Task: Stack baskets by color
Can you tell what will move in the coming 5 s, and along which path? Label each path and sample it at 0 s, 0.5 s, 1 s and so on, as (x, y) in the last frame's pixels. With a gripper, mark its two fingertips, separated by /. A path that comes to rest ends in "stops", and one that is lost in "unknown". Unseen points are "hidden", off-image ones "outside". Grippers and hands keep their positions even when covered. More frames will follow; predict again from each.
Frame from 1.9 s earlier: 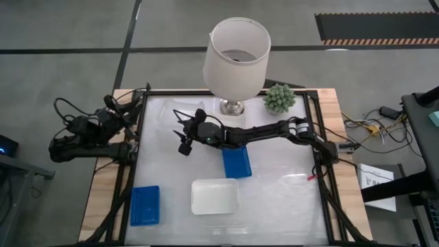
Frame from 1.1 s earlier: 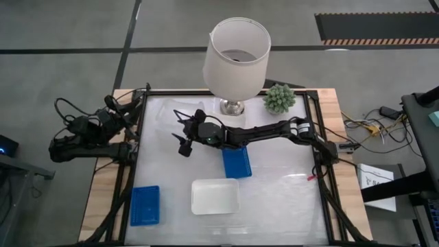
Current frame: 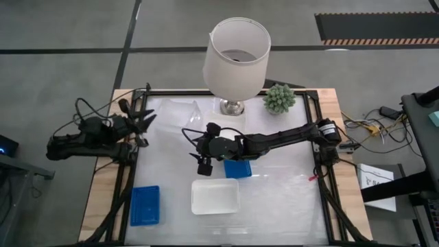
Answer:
clear plastic basket: (178, 117) (178, 117) (178, 117) (178, 117) (178, 117) (177, 116) (171, 115) (167, 114) (168, 115) (168, 115) (170, 119)
robot's left gripper: (157, 111)/(158, 115) (174, 123)/(175, 127) (175, 135)/(175, 139) (175, 128)/(175, 138) (175, 123)/(175, 134) (177, 125)/(176, 132) (171, 125)/(171, 125) (169, 129)/(169, 129) stops
robot's right gripper: (190, 152)/(193, 141) (207, 154)/(210, 143) (223, 156)/(225, 145) (225, 157)/(226, 145) stops

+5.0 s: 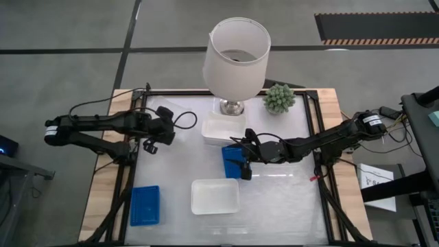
blue plastic basket: (237, 162) (237, 162) (237, 162) (237, 162) (237, 162) (237, 162) (236, 162) (238, 165) (246, 164) (248, 162) (245, 160)
robot's left gripper: (168, 130)/(168, 131) (176, 129)/(176, 133) (192, 136)/(192, 136) (193, 139)/(194, 139) (193, 146)/(193, 146) (194, 145)/(194, 146) (194, 145)/(194, 146) (194, 145)/(194, 146) (194, 145)/(194, 145) (200, 150)/(200, 151) (218, 161)/(216, 168)
robot's right gripper: (225, 159)/(227, 147) (225, 159)/(227, 147) (226, 159)/(227, 148) (230, 164)/(232, 154) (241, 163)/(245, 154) (245, 159)/(252, 153) (241, 159)/(246, 155) (243, 155)/(244, 155) (249, 153)/(249, 153) (254, 147)/(254, 147) (248, 145)/(248, 145)

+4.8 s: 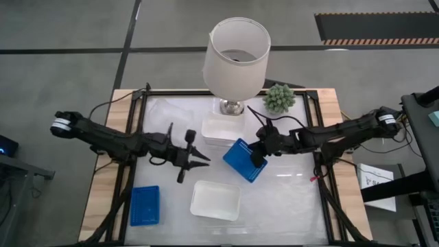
blue plastic basket: (245, 161) (245, 160) (246, 160) (246, 159) (245, 159) (244, 157) (242, 156) (239, 158) (226, 161) (203, 169) (178, 182)
robot's left gripper: (209, 160)/(208, 162) (229, 163)/(226, 171) (236, 162)/(233, 170) (234, 165)/(234, 165) (235, 160)/(233, 166) (234, 157)/(231, 162) (232, 159)/(232, 159) (231, 162)/(231, 162) (221, 175)/(221, 175) (206, 181)/(206, 181) (186, 195)/(186, 195)
robot's right gripper: (248, 146)/(248, 146) (248, 145)/(248, 145) (248, 146)/(248, 146) (248, 147)/(248, 147) (246, 146)/(246, 146) (246, 144)/(246, 144) (245, 144)/(247, 142) (249, 141)/(252, 133) (247, 146)/(249, 137) (242, 150)/(244, 142) (242, 150)/(244, 142)

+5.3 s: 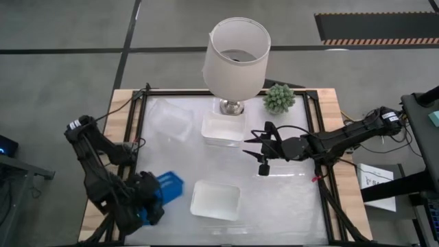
blue plastic basket: (163, 189) (153, 195) (142, 200) (143, 201) (143, 203) (144, 204) stops
robot's left gripper: (165, 200)/(165, 200) (139, 212)/(139, 212) (143, 209)/(143, 209) (143, 207)/(148, 211) (146, 214)/(149, 219) (152, 205)/(153, 206) (167, 196)/(168, 197) (176, 175)/(177, 176) (178, 151)/(179, 152) (174, 143)/(175, 144) (174, 142)/(175, 143)
robot's right gripper: (242, 150)/(244, 142) (243, 150)/(244, 142) (243, 150)/(244, 143) (243, 150)/(244, 143) (243, 150)/(244, 143) (243, 150)/(244, 143) (243, 150)/(244, 143) (238, 159)/(239, 153) (227, 168)/(227, 160) (215, 186)/(210, 175) (204, 197)/(197, 188)

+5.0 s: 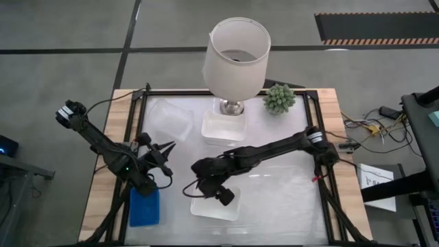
white plastic basket: (216, 200) (216, 200) (216, 200) (215, 197) (217, 190) (221, 185) (221, 185) (205, 187) (187, 185) (183, 185) (183, 184)
robot's right gripper: (204, 197)/(197, 188) (200, 201)/(192, 193) (199, 198)/(193, 193) (198, 186)/(198, 186) (214, 166)/(214, 166) (229, 160)/(229, 160) (242, 179)/(242, 179) (221, 198)/(221, 198) (211, 189)/(211, 189) (206, 192)/(204, 187) (199, 193)/(196, 185)

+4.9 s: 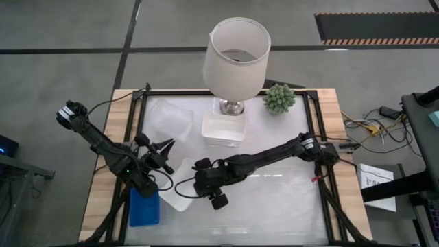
white plastic basket: (183, 185) (183, 184) (189, 176) (203, 155) (220, 127) (222, 119) (226, 116) (227, 117) (225, 120) (224, 124) (224, 126)
robot's right gripper: (203, 193)/(200, 184) (192, 200)/(189, 194) (194, 195)/(194, 195) (206, 174)/(206, 174) (212, 137)/(212, 137) (216, 133)/(216, 133) (220, 128)/(220, 128) (218, 129)/(218, 129) stops

